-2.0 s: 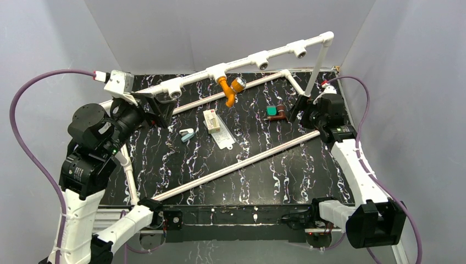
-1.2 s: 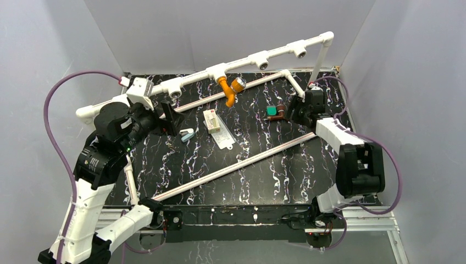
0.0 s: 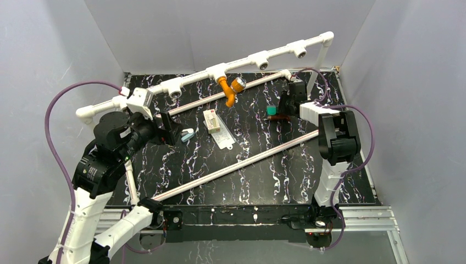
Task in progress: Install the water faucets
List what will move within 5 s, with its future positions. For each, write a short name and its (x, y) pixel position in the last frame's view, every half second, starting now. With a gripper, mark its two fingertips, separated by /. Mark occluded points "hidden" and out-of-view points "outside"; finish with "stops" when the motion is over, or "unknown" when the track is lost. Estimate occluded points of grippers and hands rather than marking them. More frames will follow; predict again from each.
brown faucet: (279, 114) (279, 115) (278, 118) (275, 127) (258, 138) (237, 154) (221, 163) (209, 166) (204, 168) stops
robot's left gripper: (165, 118)/(184, 123) (165, 119)/(184, 124) (165, 121)/(184, 126) (170, 128)/(187, 131) (185, 148)/(198, 149) (192, 162)/(204, 162) (193, 172)/(204, 171) (194, 176)/(203, 175) stops
robot's right gripper: (278, 110)/(286, 111) (277, 113)/(286, 113) (278, 116)/(286, 117) (273, 123)/(281, 123) (256, 134)/(264, 134) (234, 150)/(242, 150) (215, 162)/(222, 162) (200, 163)/(208, 162) (198, 167)/(205, 166) (197, 167)/(204, 166) (195, 166)/(207, 164)

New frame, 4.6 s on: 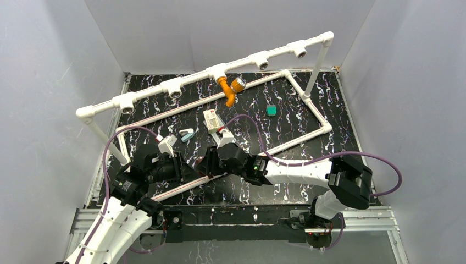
brown faucet: (204, 168) (204, 168) (207, 165) (211, 160) (212, 158) (213, 158) (213, 157) (213, 157) (213, 157) (215, 156) (220, 154)
robot's left gripper: (197, 176)/(200, 175) (198, 175)/(200, 175) (201, 171)/(203, 171) (204, 165)/(205, 166) (204, 165)/(204, 167) (204, 163)/(204, 165) (204, 162)/(204, 164) (205, 162)/(205, 164) (205, 162)/(205, 164) (205, 162)/(205, 165) (203, 156)/(205, 162)
robot's right gripper: (197, 167)/(204, 166) (196, 165)/(209, 163) (206, 166)/(220, 160) (214, 173)/(219, 163) (224, 171)/(225, 159) (219, 171)/(223, 163) (215, 172)/(216, 165) (215, 167)/(216, 161) (215, 164)/(216, 161) (215, 163)/(216, 161) (223, 160)/(224, 158)

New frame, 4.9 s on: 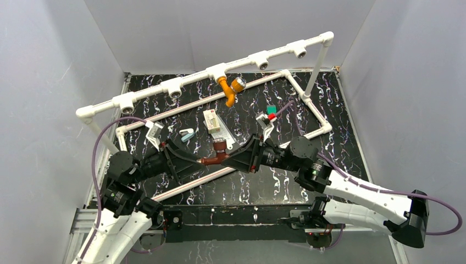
brown faucet: (218, 155) (233, 148) (247, 141) (257, 135) (259, 134) (261, 132) (265, 128) (272, 121) (274, 118) (282, 116) (286, 108)
white pipe frame: (213, 117) (213, 117) (213, 117) (212, 117) (207, 118) (203, 120) (194, 124) (183, 132) stops
orange faucet: (231, 90) (231, 90) (231, 90) (230, 91) (224, 93) (218, 95) (208, 100) (195, 111) stops
robot's left gripper: (204, 157)/(206, 164) (188, 133)/(199, 135) (180, 106)/(196, 103) (169, 95)/(187, 91) (177, 95)/(185, 94) (168, 97)/(177, 96) (147, 104)/(157, 103) (131, 112)/(141, 111) (120, 98)/(143, 95) (163, 77)/(183, 77) (171, 65)/(190, 64)
robot's right gripper: (222, 161)/(222, 158) (241, 146)/(244, 144) (254, 142)/(259, 140) (256, 141)/(260, 140) (256, 143)/(261, 141) (256, 142)/(261, 140) (263, 134)/(268, 133) (270, 127)/(276, 126) (271, 125)/(277, 124) (281, 122)/(287, 120) (282, 115)/(289, 113)

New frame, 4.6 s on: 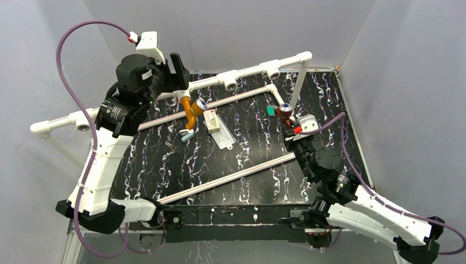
brown faucet: (284, 114) (286, 105) (285, 100) (282, 99) (283, 96) (283, 93) (284, 90) stops
robot's right gripper: (282, 122)/(288, 120) (284, 109)/(291, 107) (282, 107)/(288, 104) (280, 106)/(286, 104) (284, 100)/(290, 98) (284, 97)/(290, 95) (284, 97)/(290, 94) (283, 97)/(289, 93) stops

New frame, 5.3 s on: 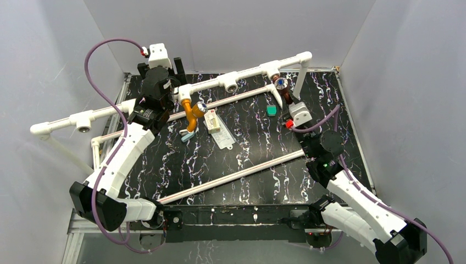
robot's right gripper: (282, 94)/(288, 90) (281, 93)/(288, 91) (280, 93)/(285, 93) (281, 92)/(284, 94) (280, 92)/(281, 95) (280, 91)/(278, 95) (281, 91)/(279, 95) (280, 91)/(277, 97) (280, 89)/(275, 99) (279, 98)/(280, 109) (285, 112)/(302, 108)

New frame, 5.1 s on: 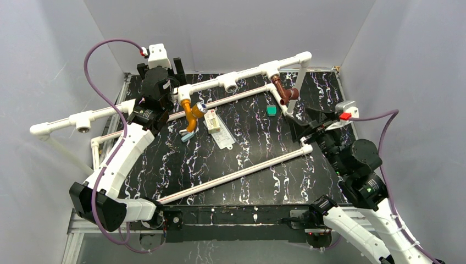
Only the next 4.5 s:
robot's right gripper: (285, 115)/(305, 107) (284, 119)/(302, 103) (280, 104)/(295, 91) (278, 98)/(290, 88) (282, 91)/(285, 88) (279, 92)/(285, 89) (278, 91)/(284, 90) (279, 89)/(281, 92) (279, 89)/(277, 93) (282, 87)/(276, 97)

